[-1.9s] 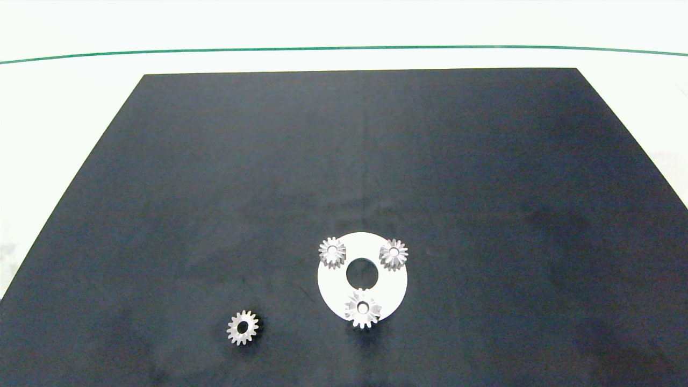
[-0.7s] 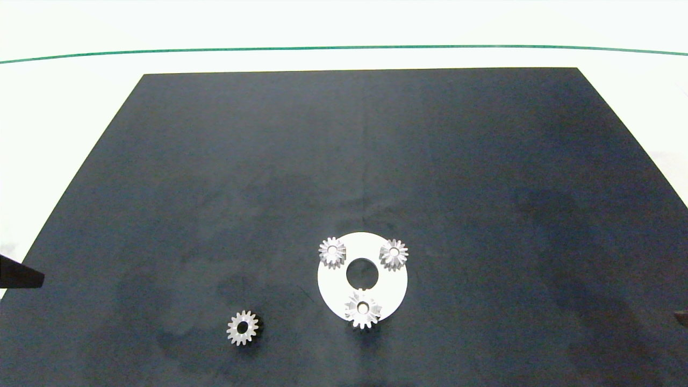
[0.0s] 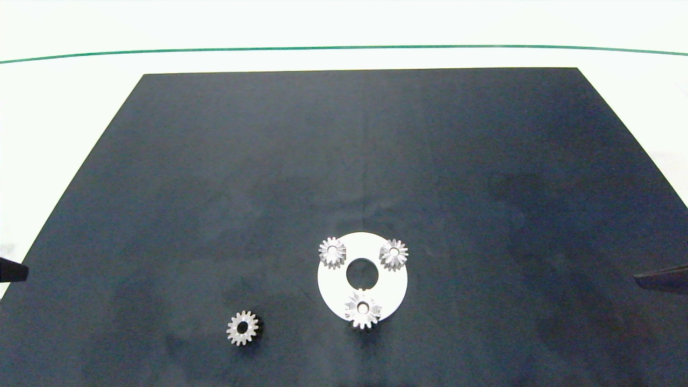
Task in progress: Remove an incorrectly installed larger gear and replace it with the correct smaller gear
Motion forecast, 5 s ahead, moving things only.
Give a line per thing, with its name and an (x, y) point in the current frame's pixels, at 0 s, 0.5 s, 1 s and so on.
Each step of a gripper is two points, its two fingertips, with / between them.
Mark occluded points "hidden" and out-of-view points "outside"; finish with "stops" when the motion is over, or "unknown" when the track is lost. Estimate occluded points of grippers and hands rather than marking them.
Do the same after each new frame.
robot's left gripper: outside/(19, 276) outside outside outside outside outside outside outside stops
robot's right gripper: (645, 276)/outside (547, 233)/(601, 187) (450, 318)/(492, 249) (431, 336)/(472, 261) (422, 348)/(467, 275) (376, 329)/(432, 268) (348, 331)/(404, 272) (327, 322)/(385, 269) (315, 303)/(376, 256) (323, 319)/(380, 270) (325, 326)/(379, 278)

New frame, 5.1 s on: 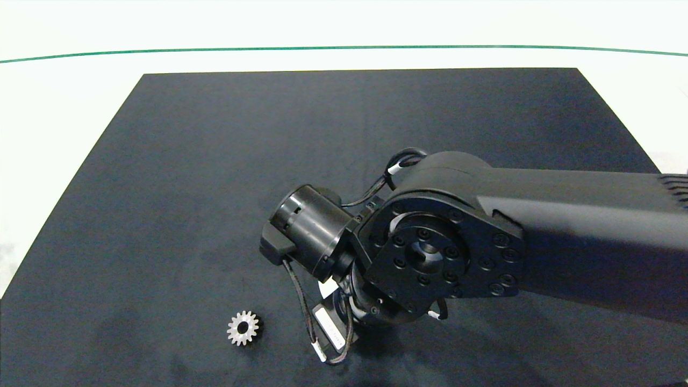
robot's right gripper: (326, 326)/(380, 278) (329, 328)/(377, 285) (335, 327)/(375, 291) (343, 325)/(375, 295) (350, 319)/(373, 297) (355, 313)/(371, 299) (359, 309)/(366, 302) (363, 306)/(366, 303) (365, 306)/(365, 306) stops

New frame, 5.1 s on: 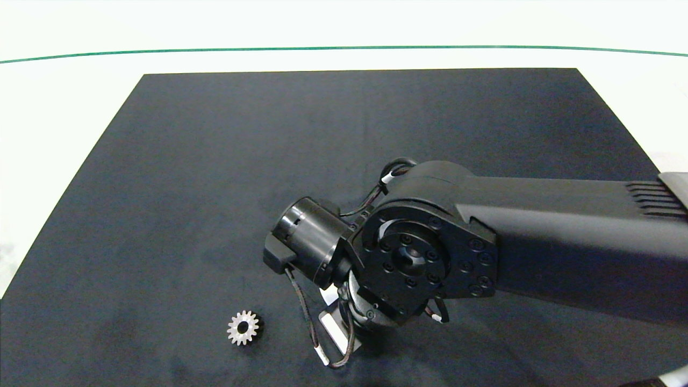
large silver gear: hidden hidden hidden hidden (447, 323) (465, 341) (475, 342) stops
robot's right gripper: (362, 306)/(362, 306) (363, 303)/(363, 303) (369, 295)/(369, 295) (416, 303)/(416, 303) (449, 321)/(449, 321) (465, 342)/(465, 342) (475, 337)/(475, 337) (473, 339)/(473, 339) (447, 360)/(500, 317) (452, 339)/(506, 293) (514, 289)/(579, 244)

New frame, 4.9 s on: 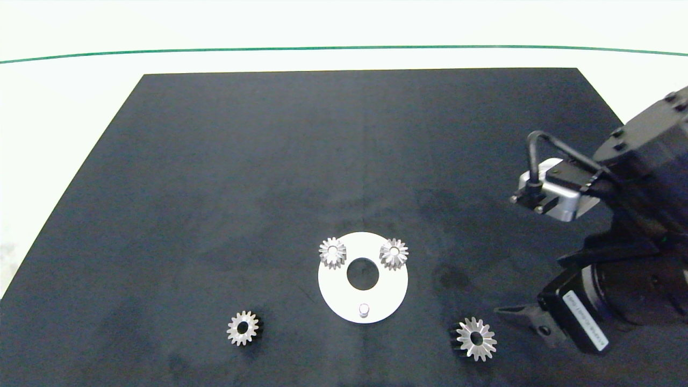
robot's left gripper: outside outside/(5, 295) (13, 274)/(105, 283) (82, 296)/(175, 296) (131, 326)/(217, 331) (173, 333)/(255, 335) (198, 330)/(276, 332) (208, 331)/(283, 333) (212, 331)/(285, 333) (213, 329)/(283, 330) (222, 329)/(279, 330)
robot's right gripper: (495, 312)/(555, 261) (542, 256)/(615, 225) (550, 251)/(624, 221) (546, 251)/(619, 221) (544, 251)/(616, 221) (542, 253)/(613, 223) (542, 254)/(612, 223) (538, 256)/(608, 225) (552, 252)/(623, 221) (540, 256)/(610, 225) (531, 260)/(600, 228)

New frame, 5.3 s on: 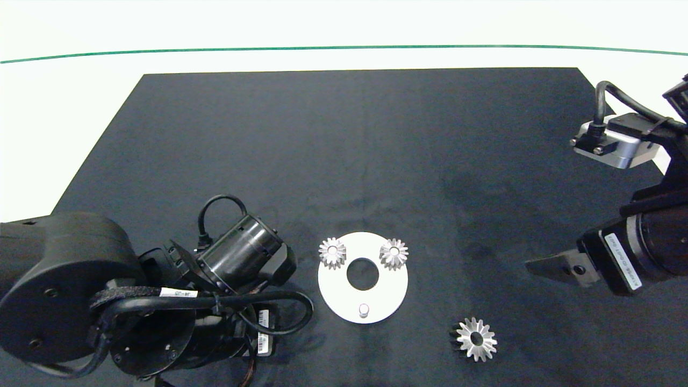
robot's left gripper: (224, 330)/(276, 331) (229, 332)/(270, 333) (235, 333)/(265, 334) (244, 331)/(262, 331) (245, 331)/(260, 332) (244, 333)/(251, 334) (240, 335)/(241, 335) (251, 331)/(251, 331) (271, 343)/(272, 343) (289, 337)/(289, 337) (299, 331)/(299, 331)
robot's right gripper: (531, 260)/(600, 228) (531, 260)/(600, 228) (531, 260)/(600, 228) (531, 259)/(600, 228) (531, 260)/(600, 228) (531, 260)/(600, 228) (531, 259)/(600, 228) (531, 259)/(600, 227) (536, 257)/(605, 226) (551, 250)/(621, 222) (562, 246)/(630, 219)

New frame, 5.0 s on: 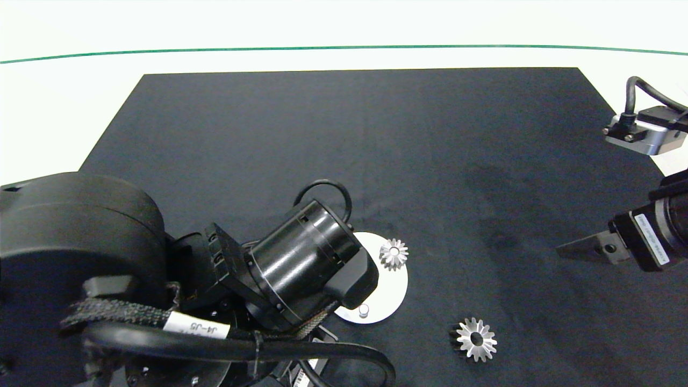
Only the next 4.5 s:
robot's left gripper: (299, 331)/(299, 331) (337, 313)/(338, 314) (361, 314)/(362, 315) (359, 310)/(360, 311) (356, 310)/(357, 311) (330, 287)/(379, 348) (326, 288)/(376, 348) (275, 292)/(334, 340) (198, 260)/(270, 279) (131, 238)/(221, 238)
robot's right gripper: (562, 246)/(630, 219) (593, 237)/(663, 213) (609, 232)/(680, 210) (613, 231)/(684, 209) (613, 231)/(684, 210) (613, 232)/(684, 210) (614, 232)/(685, 210) (618, 231)/outside (615, 234)/(686, 211) (607, 242)/(676, 217)

